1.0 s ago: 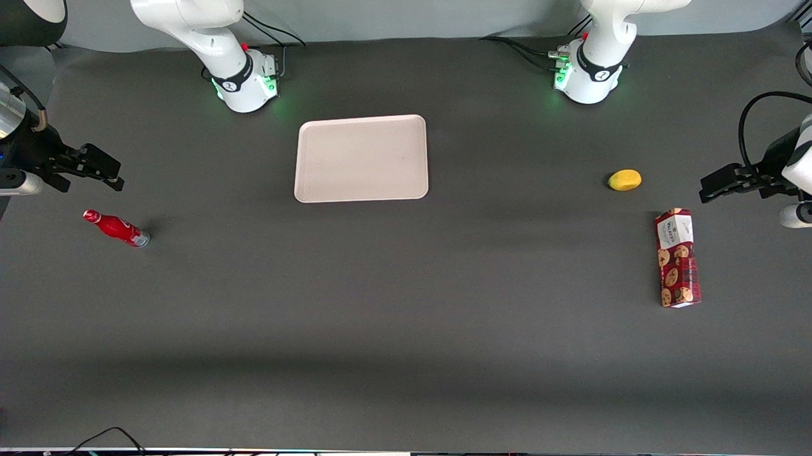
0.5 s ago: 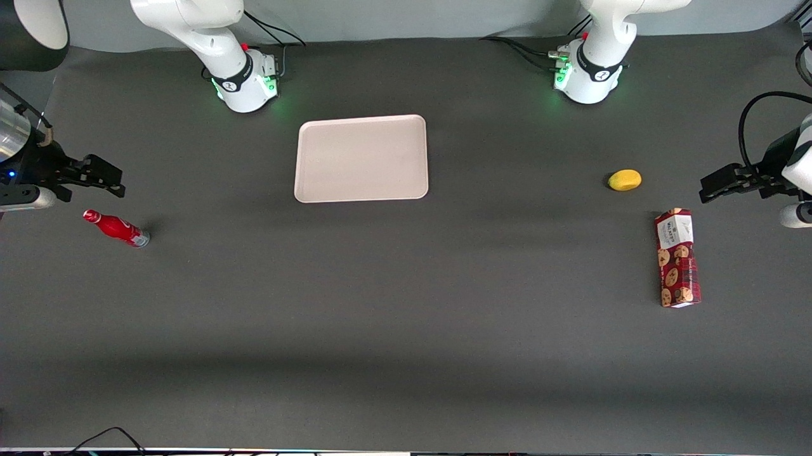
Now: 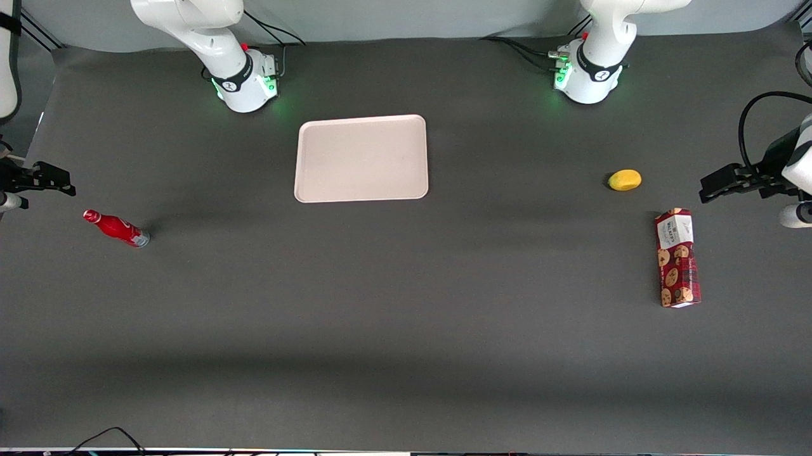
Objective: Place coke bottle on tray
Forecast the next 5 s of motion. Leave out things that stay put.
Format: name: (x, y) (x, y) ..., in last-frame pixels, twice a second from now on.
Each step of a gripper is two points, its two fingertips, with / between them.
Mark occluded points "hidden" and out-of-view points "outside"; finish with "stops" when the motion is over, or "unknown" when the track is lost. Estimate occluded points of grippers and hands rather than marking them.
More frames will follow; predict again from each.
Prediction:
red coke bottle: (118, 229) (118, 229) (118, 229) (118, 229) (111, 229) (91, 220) (112, 185) (224, 165) (287, 160) (304, 164) (311, 166)
gripper: (31, 205)/(74, 193) (58, 220)/(97, 209) (75, 226)/(111, 215) (84, 224)/(113, 215) (93, 223)/(107, 219) (64, 212)/(78, 207) (78, 169)/(94, 164) (198, 142)/(215, 139) (280, 144)/(294, 142) (291, 155)/(303, 154) (295, 152)/(308, 151)

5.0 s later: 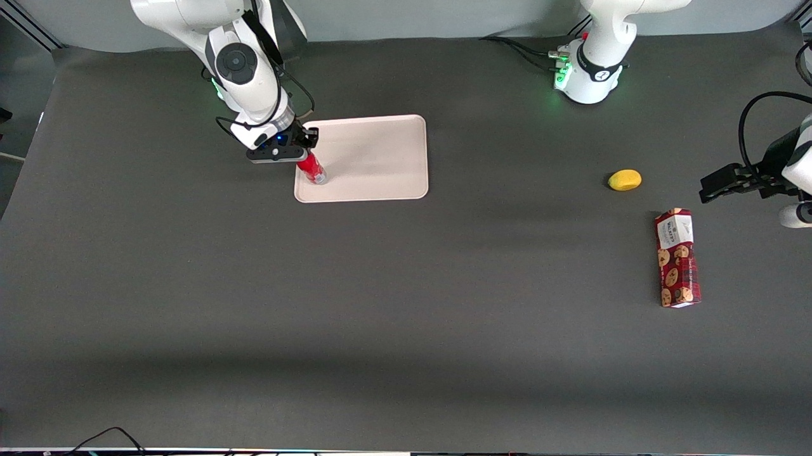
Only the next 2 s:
gripper: (295, 152)/(308, 151) (290, 152)/(313, 151) (285, 150)/(319, 150) (216, 173)/(253, 173) (136, 207)/(179, 205)

